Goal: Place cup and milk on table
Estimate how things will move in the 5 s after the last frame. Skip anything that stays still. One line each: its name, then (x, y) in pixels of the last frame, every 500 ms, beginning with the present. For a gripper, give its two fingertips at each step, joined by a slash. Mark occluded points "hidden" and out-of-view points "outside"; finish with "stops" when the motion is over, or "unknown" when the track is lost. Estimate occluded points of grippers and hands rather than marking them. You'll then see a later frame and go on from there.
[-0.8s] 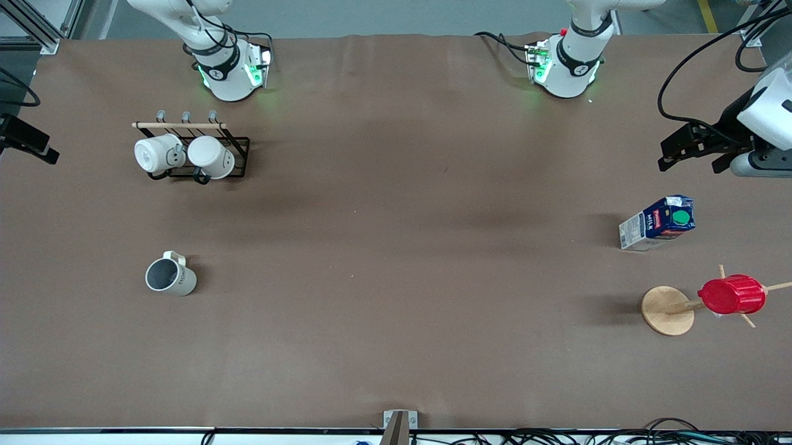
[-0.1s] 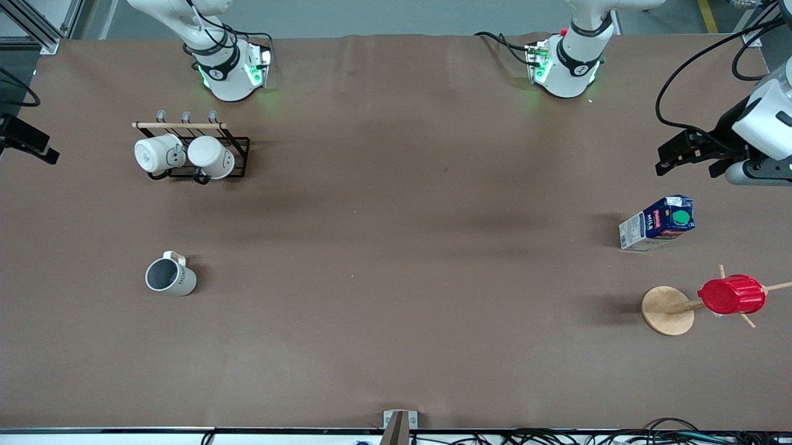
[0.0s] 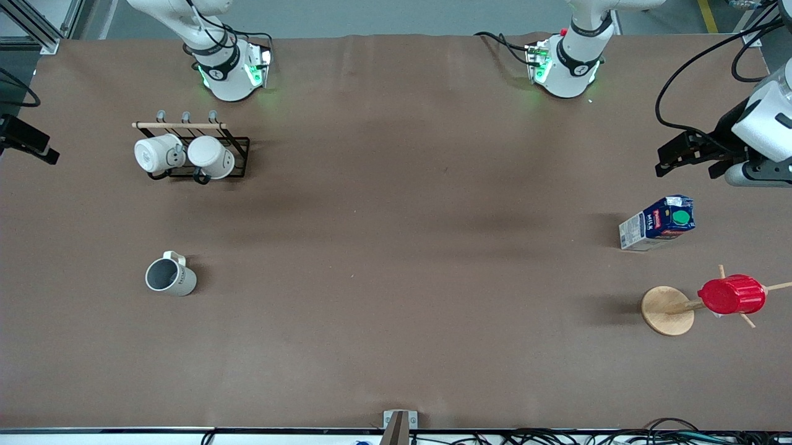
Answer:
grey mug: (171, 274) (171, 274) (171, 274) (171, 274) (171, 274) (180, 273) (239, 264) (338, 248) (385, 235) stops
blue and white milk carton: (657, 224) (657, 224) (657, 224) (657, 224) (657, 224) (657, 224) (658, 224) (659, 227) (655, 238) (611, 262) (520, 269)
robot's left gripper: (659, 173)/(708, 175) (666, 199)/(714, 198) (667, 222)/(708, 220) (673, 221)/(711, 217) (662, 218)/(699, 216) (664, 215)/(700, 214) (662, 216)/(691, 215) (667, 218)/(683, 218) (668, 230)/(686, 230) (620, 251)/(637, 253) (524, 260)/(541, 261)
robot's right gripper: (1, 149)/(54, 154) (49, 211)/(96, 212) (110, 258)/(148, 256) (128, 272)/(163, 268) (146, 271)/(163, 269) (154, 269)/(155, 269) (219, 259)/(221, 259) (334, 237)/(335, 238) (374, 224)/(375, 224) stops

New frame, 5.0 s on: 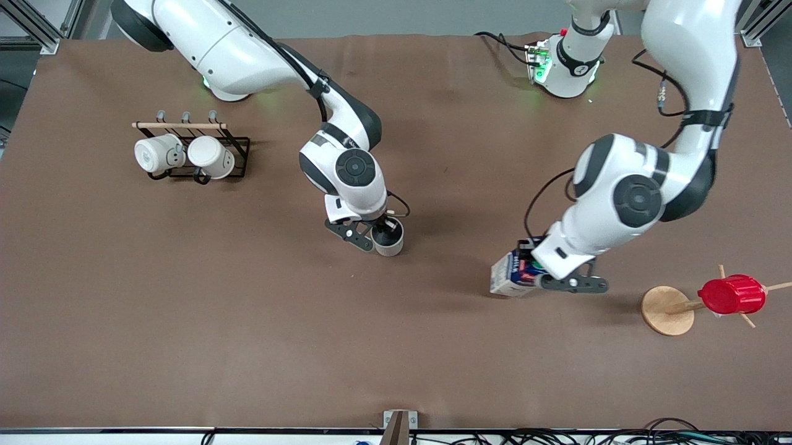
blue and white milk carton: (520, 269) (468, 257) (433, 246) (429, 240) stops
robot's left gripper: (524, 260)/(541, 261) (462, 248)/(478, 248) (432, 232)/(448, 233) (430, 229)/(446, 229) (427, 226)/(443, 226) (419, 227)/(456, 228) (462, 227)/(503, 223) (548, 221)/(593, 218) (594, 197)/(641, 195) (612, 200)/(659, 197) (644, 183)/(693, 182)
robot's right gripper: (371, 222)/(381, 227) (317, 226)/(348, 245) (154, 221)/(197, 238) (33, 165)/(84, 172) (32, 156)/(84, 160) (33, 156)/(85, 160) (34, 156)/(85, 160) stops

